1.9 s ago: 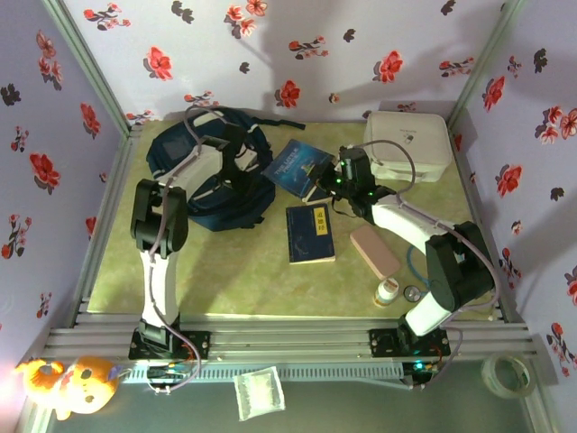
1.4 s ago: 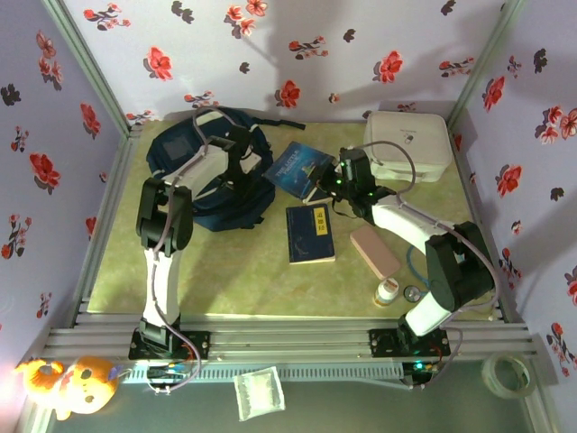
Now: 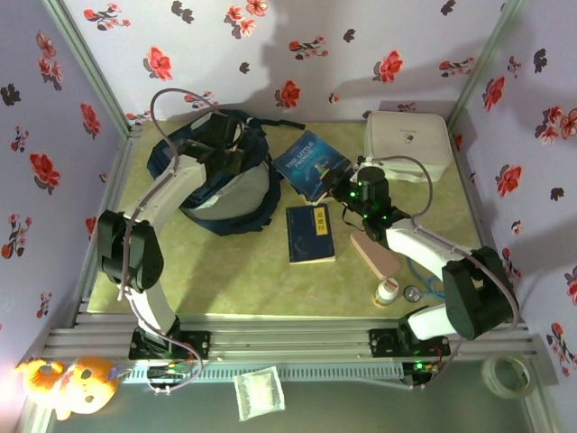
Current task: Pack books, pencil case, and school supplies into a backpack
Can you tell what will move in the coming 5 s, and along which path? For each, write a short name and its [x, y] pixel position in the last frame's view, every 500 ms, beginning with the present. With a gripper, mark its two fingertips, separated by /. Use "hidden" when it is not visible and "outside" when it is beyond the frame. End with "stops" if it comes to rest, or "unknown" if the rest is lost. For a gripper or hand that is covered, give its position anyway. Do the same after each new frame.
navy blue backpack: [216, 171] [219, 172] [232, 176] [232, 177] [233, 178] [224, 182] [213, 187] [202, 192] stops
blue Little Prince book: [312, 165] [292, 170] [255, 169] [243, 169] [231, 170] hidden hidden hidden hidden hidden hidden
left gripper: [238, 169]/[234, 171] [238, 163]/[234, 166] [241, 151]/[237, 154] [238, 150]/[234, 153] [235, 149]/[231, 153] [250, 163]/[246, 168] [269, 180]/[264, 188] [288, 198]/[283, 207] [299, 210]/[285, 222] [305, 218]/[287, 231] [306, 218]/[291, 231]
right gripper: [323, 176]/[323, 181] [303, 178]/[304, 184] [266, 171]/[267, 177] [254, 169]/[255, 176] [242, 166]/[243, 175] [261, 179]/[263, 187] [288, 196]/[290, 203] [315, 212]/[317, 218] [320, 216]/[323, 222] stops

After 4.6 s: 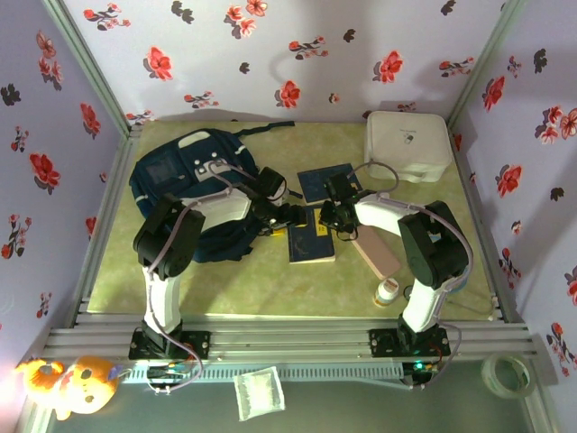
navy book with bright yellow label: [310, 234] [311, 234] [313, 232] [314, 230] [314, 229] [296, 194] [270, 165] [261, 149] [262, 147] [270, 156] [287, 159]
left gripper: [306, 218]/[288, 231] [306, 218]/[291, 231] [307, 215]/[295, 227] [307, 213]/[299, 223] [305, 213]/[301, 221] [285, 185]/[282, 191] [261, 161]/[258, 166] [251, 149]/[248, 154] [252, 147]/[249, 153] [248, 155]/[238, 170] [246, 176]/[237, 188]
right gripper: [320, 216]/[323, 222] [321, 216]/[323, 222] [322, 216]/[324, 221] [322, 216]/[325, 221] [321, 216]/[324, 221] [311, 195]/[317, 204] [296, 175]/[305, 195] [279, 159]/[288, 184] [276, 154]/[281, 173] [281, 161]/[284, 170] [290, 163]/[292, 168]

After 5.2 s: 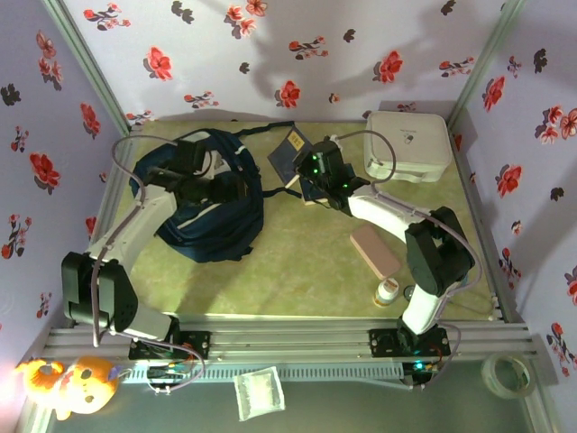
navy blue backpack: [200, 193] [200, 193] [200, 193] [200, 193] [199, 190] [210, 189] [216, 189] [219, 190] stops
navy book with bright yellow label: [294, 157] [293, 168] [299, 179] [300, 182] [302, 180] [306, 189] [308, 180] [280, 184] [252, 187] [240, 185] hidden
left gripper: [246, 187]/[241, 193] [242, 214]/[234, 218] [237, 220]/[228, 224] [237, 217]/[229, 220] [238, 209]/[234, 212] [236, 184]/[232, 187] [239, 176]/[234, 179] [238, 176]/[234, 180] [238, 177]/[234, 180] [238, 172]/[234, 175] [236, 167]/[232, 170]
right gripper: [294, 161]/[297, 167] [295, 170]/[298, 175] [303, 179]/[305, 185] [305, 181]/[308, 186] [307, 179]/[310, 184] [313, 188]/[315, 193] [317, 184]/[319, 189] [289, 184]/[291, 189] [261, 184]/[262, 189] [248, 182]/[250, 187] [237, 180]/[239, 188]

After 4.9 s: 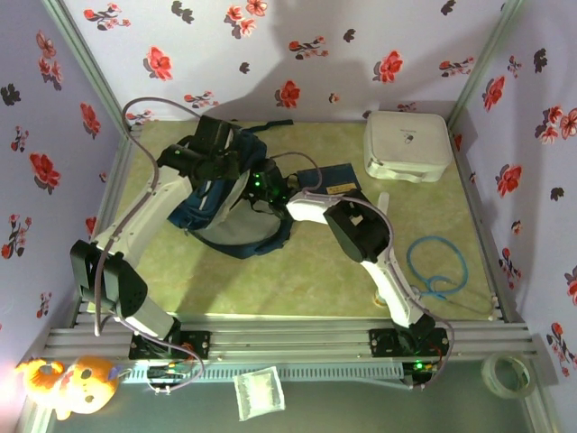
dark blue book with pale yellow label: [329, 183] [329, 183] [329, 183] [329, 183] [329, 183] [329, 184] [331, 195] [337, 220] [337, 220] [335, 219] [327, 218]
left gripper: [238, 168]/[234, 171] [232, 167]/[229, 171] [233, 182]/[229, 187] [235, 190]/[231, 197] [237, 187]/[233, 195] [240, 184]/[236, 193] [258, 180]/[254, 188] [298, 172]/[293, 180] [333, 199]/[325, 206] [334, 208]/[316, 214] [328, 211]/[307, 218]
right gripper: [238, 180]/[240, 186] [244, 180]/[252, 196] [275, 177]/[285, 193] [293, 171]/[302, 184] [295, 170]/[302, 180] [297, 174]/[303, 182] [306, 186]/[312, 192] [326, 212]/[331, 217] [349, 207]/[352, 212] [347, 207]/[351, 213] [343, 206]/[346, 211]

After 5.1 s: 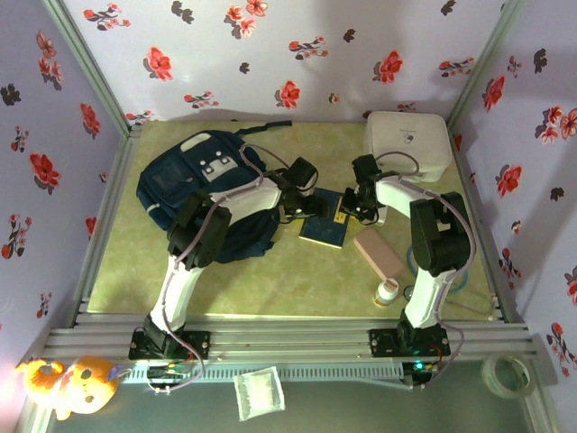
dark blue book with pale yellow label: [325, 217] [325, 217] [327, 217] [331, 212] [326, 203] [304, 170] [270, 154] [267, 150] [268, 152] [278, 158] [298, 166]
left gripper: [327, 211]/[305, 219] [328, 210]/[305, 218] [327, 207]/[309, 218] [331, 201]/[318, 212] [321, 201]/[317, 206] [298, 172]/[295, 178] [267, 161]/[263, 166] [265, 158]/[261, 163] [262, 161]/[258, 169] [257, 166]/[249, 182] [257, 183]/[248, 196]
right gripper: [342, 206]/[345, 211] [340, 206]/[344, 211] [340, 206]/[343, 211] [340, 206]/[343, 211] [338, 201]/[344, 208] [326, 177]/[344, 192] [293, 166]/[305, 187] [275, 165]/[278, 188] [278, 163]/[279, 180] [285, 165]/[287, 174] [301, 172]/[304, 178]

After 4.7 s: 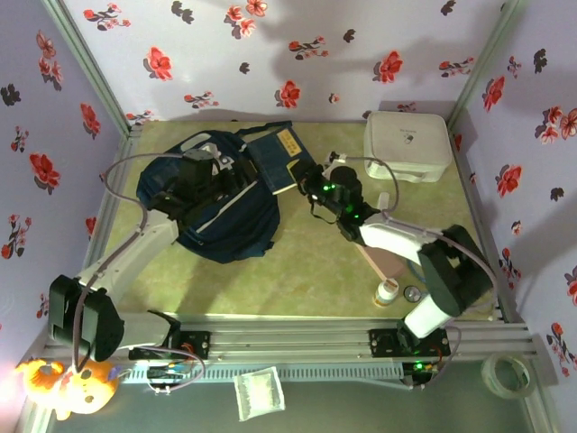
navy blue backpack: [211, 194] [211, 194] [211, 194] [211, 194] [211, 194] [211, 194] [219, 195] [236, 195] [245, 195] stops
dark blue book with pale yellow label: [282, 161] [309, 170] [321, 174] [322, 176] [323, 178] [324, 179] [321, 179] [303, 190] [284, 189] [272, 184] [264, 186]
left gripper: [255, 168]/[245, 187] [259, 194]/[250, 203] [260, 206]/[252, 211] [259, 209]/[250, 214] [257, 210]/[250, 215] [256, 208]/[252, 212] [245, 188]/[241, 190] [254, 175]/[250, 178] [261, 169]/[256, 173] stops
right gripper: [288, 166]/[290, 172] [311, 176]/[313, 181] [321, 181]/[323, 186] [323, 182]/[324, 188] [324, 183]/[325, 189] [324, 184]/[325, 189] [322, 184]/[324, 189] [308, 194]/[310, 200] [288, 188]/[289, 194] [278, 179]/[280, 188] [277, 178]/[280, 191]

